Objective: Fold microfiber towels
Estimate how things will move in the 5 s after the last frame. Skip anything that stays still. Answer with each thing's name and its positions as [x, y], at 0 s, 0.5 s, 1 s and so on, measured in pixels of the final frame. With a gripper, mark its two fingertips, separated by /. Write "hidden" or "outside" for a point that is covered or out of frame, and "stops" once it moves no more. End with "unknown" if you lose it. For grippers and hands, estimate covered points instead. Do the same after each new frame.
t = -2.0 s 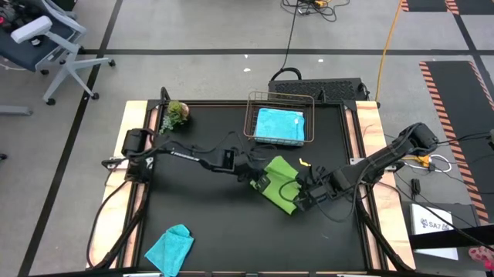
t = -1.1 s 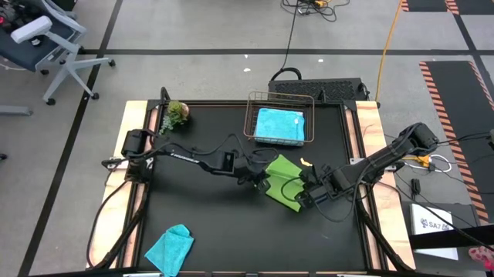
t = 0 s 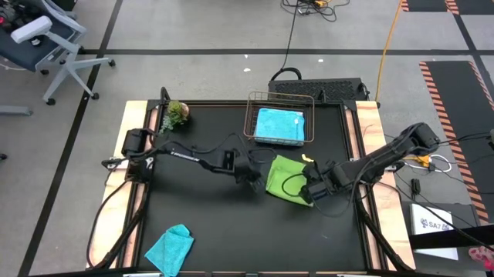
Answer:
green microfiber towel: [293, 179] [293, 173] [293, 170] [293, 168] [294, 167] [294, 166] [294, 165] [291, 165] [291, 165] [287, 171] [280, 182]
left gripper: [261, 178]/[263, 177] [273, 189]/[275, 187] [273, 190]/[276, 189] [274, 190]/[276, 189] [278, 187]/[280, 186] [281, 184]/[283, 183] [283, 182]/[285, 180] [279, 183]/[280, 182] [280, 175]/[282, 174] [276, 181]/[278, 180] [270, 191]/[272, 189]
right gripper: [307, 181]/[306, 178] [303, 172]/[303, 170] [301, 164]/[300, 162] [301, 160]/[300, 158] [302, 158]/[301, 156] [303, 156]/[301, 154] [303, 155]/[301, 153] [300, 159]/[299, 157] [300, 159]/[299, 157] [300, 164]/[299, 161] [299, 177]/[298, 175]

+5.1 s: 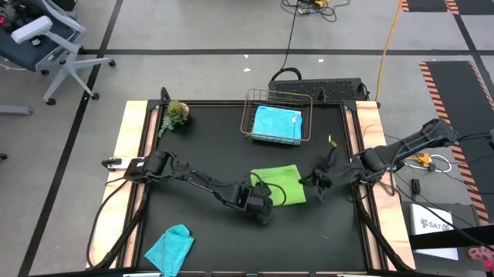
left gripper: [269, 194]/[271, 192] [265, 192]/[267, 186] [261, 195]/[264, 187] [258, 195]/[261, 188] [255, 196]/[258, 190] [252, 196]/[254, 186] [250, 194]/[251, 181] [248, 193]/[249, 179] [247, 192]/[249, 181] [247, 191]/[250, 179] [246, 189]/[252, 176]
right gripper: [299, 182]/[298, 180] [299, 189]/[296, 178] [296, 196]/[296, 178] [296, 194]/[295, 184] [295, 192]/[294, 189] [295, 193]/[295, 191] [295, 194]/[294, 192] [292, 193]/[291, 191] [288, 191]/[288, 189] stops

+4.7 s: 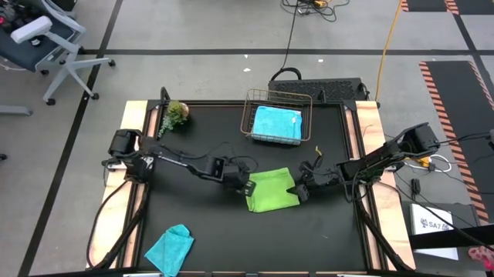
green microfiber towel: [271, 190] [270, 191] [270, 191] [270, 191] [270, 191] [271, 192] [271, 192] [274, 188] [272, 170] [276, 140] [278, 122]
left gripper: [246, 191]/[250, 178] [246, 188]/[253, 175] [246, 189]/[255, 178] [248, 189]/[256, 180] [248, 189]/[254, 182] [252, 187]/[255, 185] [254, 185]/[256, 183] [258, 181]/[260, 180] [269, 167]/[271, 165] [271, 139]/[273, 137] [268, 120]/[270, 119]
right gripper: [287, 192]/[286, 190] [289, 193]/[288, 192] [289, 193]/[288, 192] [289, 193]/[288, 192] [289, 193]/[288, 192] [289, 194]/[288, 192] [289, 193]/[289, 192] [286, 185]/[285, 184] [282, 181]/[281, 179] [284, 147]/[283, 145] [288, 126]/[287, 124]

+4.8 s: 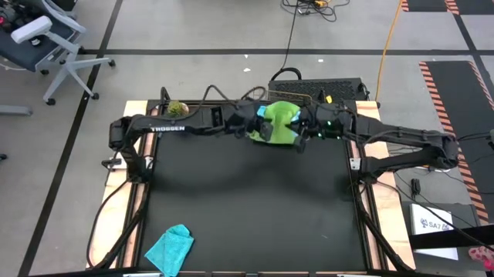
left gripper: [269, 122]/[272, 120] [266, 118]/[269, 117] [263, 115]/[265, 113] [257, 115]/[261, 110] [256, 116]/[262, 109] [258, 113]/[265, 105] [230, 167]/[236, 159] [199, 219]/[207, 210] [166, 256]/[178, 248] [159, 260]/[173, 251] [161, 255]/[168, 251]
right gripper: [286, 127]/[286, 125] [290, 126]/[289, 123] [293, 124]/[292, 122] [293, 125]/[292, 122] [291, 125]/[290, 120] [296, 128]/[294, 120] [286, 142]/[285, 135] [279, 154]/[278, 148] stops

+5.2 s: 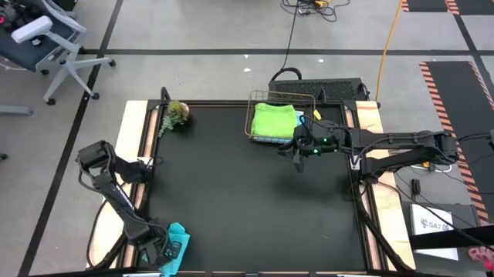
teal microfiber towel: [168, 249] [200, 228] [238, 189] [259, 178] [260, 172] [256, 165] [252, 158] [256, 150] stops
left gripper: [163, 252]/[165, 251] [193, 229]/[195, 227] [234, 190]/[235, 188] [253, 177]/[254, 175] [254, 169]/[256, 166] [253, 159]/[255, 157] [252, 150]/[253, 148] [253, 145]/[255, 143] stops
right gripper: [278, 154]/[277, 148] [278, 153]/[277, 147] [278, 171]/[277, 165] [277, 175]/[276, 169] [277, 177]/[276, 171] [277, 178]/[276, 173] [277, 180]/[276, 175] [275, 192]/[274, 185] [272, 190]/[272, 181] [270, 183]/[269, 174] [267, 176]/[266, 166]

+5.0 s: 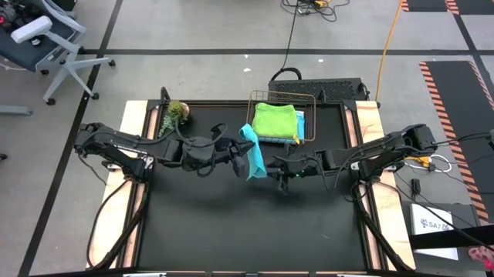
teal microfiber towel: [253, 152] [254, 153] [255, 157] [256, 165] [257, 173] [260, 183] [270, 188] [280, 184] stops
left gripper: [253, 145]/[255, 143] [253, 145]/[255, 143] [251, 148]/[252, 147] [245, 158]/[246, 156] [239, 167]/[241, 166] [232, 177]/[234, 175] [230, 185]/[232, 179] [242, 190]/[245, 179] [262, 197]/[261, 186] [268, 199]/[265, 188] [264, 199]/[259, 187]
right gripper: [267, 176]/[266, 166] [266, 182]/[265, 177] [267, 185]/[266, 183] [271, 184]/[271, 182] [276, 183]/[275, 181] [284, 179]/[283, 177] [290, 176]/[289, 173] [286, 176]/[285, 174] [284, 173]/[283, 171] [282, 169]/[281, 166] [282, 168]/[281, 166]

